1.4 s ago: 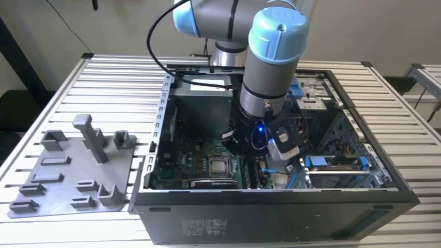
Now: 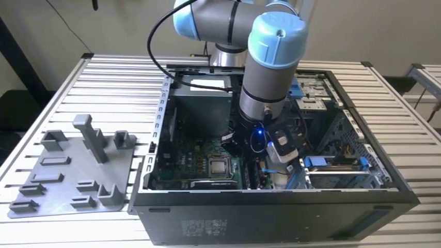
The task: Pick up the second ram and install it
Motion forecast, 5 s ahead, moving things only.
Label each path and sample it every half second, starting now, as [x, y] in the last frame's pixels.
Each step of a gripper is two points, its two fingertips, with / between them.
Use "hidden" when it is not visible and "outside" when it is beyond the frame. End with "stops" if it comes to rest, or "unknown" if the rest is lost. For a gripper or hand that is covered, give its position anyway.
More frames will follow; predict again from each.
gripper: [247, 164]/[245, 164] [248, 164]/[245, 164] [250, 160]/[245, 160] [251, 154]/[246, 154] [252, 150]/[247, 149] stops

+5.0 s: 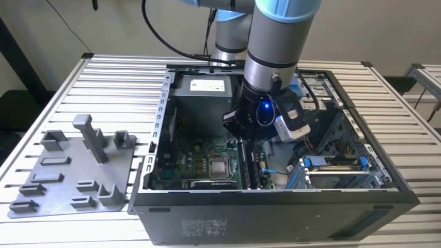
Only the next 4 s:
gripper: [249, 148]/[249, 148] [249, 147]/[249, 147] [249, 148]/[249, 148] [249, 150]/[248, 150] [248, 152]/[248, 152] [247, 153]/[247, 154] [247, 156]/[246, 156] stops

